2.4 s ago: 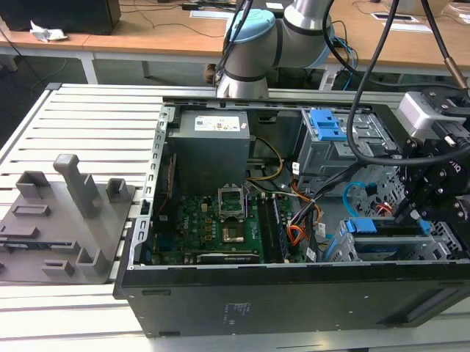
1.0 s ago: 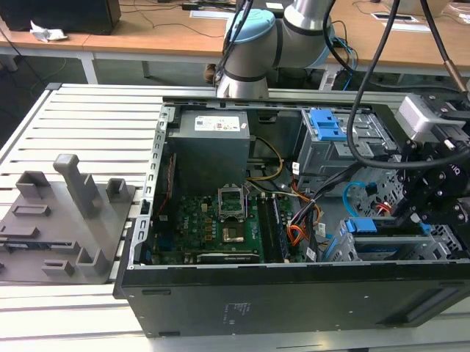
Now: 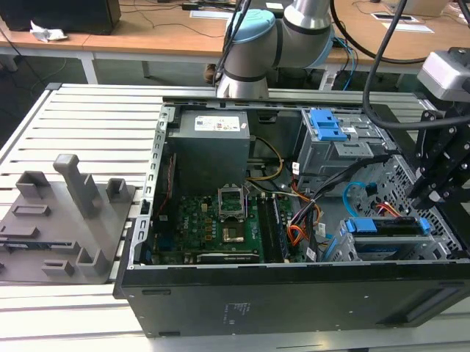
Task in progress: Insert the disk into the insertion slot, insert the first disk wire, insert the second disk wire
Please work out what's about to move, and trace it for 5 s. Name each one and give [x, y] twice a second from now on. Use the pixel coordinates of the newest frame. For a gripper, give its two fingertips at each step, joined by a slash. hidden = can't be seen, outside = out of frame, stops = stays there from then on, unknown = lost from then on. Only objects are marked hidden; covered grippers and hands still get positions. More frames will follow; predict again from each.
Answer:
gripper: [415, 195]/[420, 204] [417, 199]/[418, 199] [417, 198]/[418, 199] [412, 198]/[413, 199] [401, 199]/[401, 199] [399, 199]/[399, 199] [399, 199]/[399, 199] [398, 199]/[399, 199] [397, 197]/[399, 201] [393, 190]/[403, 207] [389, 183]/[398, 199]

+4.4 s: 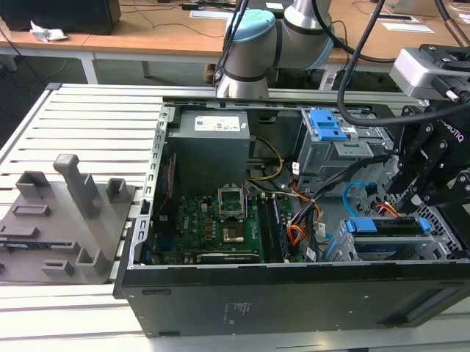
gripper: [393, 190]/[403, 207] [391, 186]/[400, 202] [385, 176]/[393, 191] [382, 173]/[391, 188] [379, 174]/[388, 189] [369, 177]/[379, 192] [365, 182]/[374, 196] [366, 184]/[373, 194] [368, 187]/[371, 191] [370, 191]/[372, 195] [374, 199]/[377, 203]

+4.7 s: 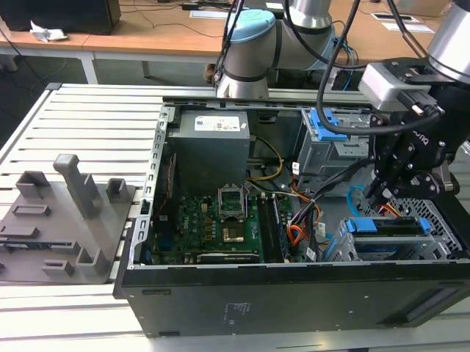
gripper: [372, 195]/[375, 199] [375, 200]/[377, 204] [374, 203]/[377, 207] [373, 207]/[375, 211] [373, 209]/[376, 213] [375, 210]/[377, 214] [378, 208]/[380, 212] [380, 208]/[383, 212] [382, 212]/[385, 216] stops

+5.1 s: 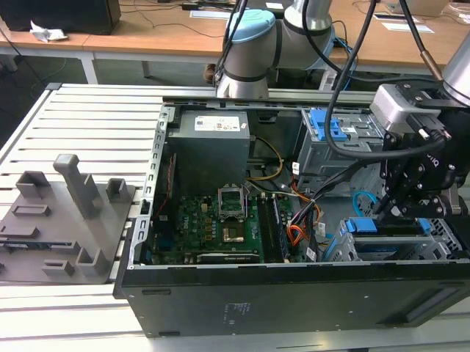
gripper: [382, 212]/[384, 216] [387, 212]/[389, 216] [392, 212]/[394, 216] [392, 212]/[394, 216] [390, 213]/[392, 217] [388, 215]/[390, 219] [387, 213]/[391, 222] [395, 202]/[400, 211] [402, 193]/[407, 202] [402, 193]/[407, 201] [405, 197]/[405, 197]

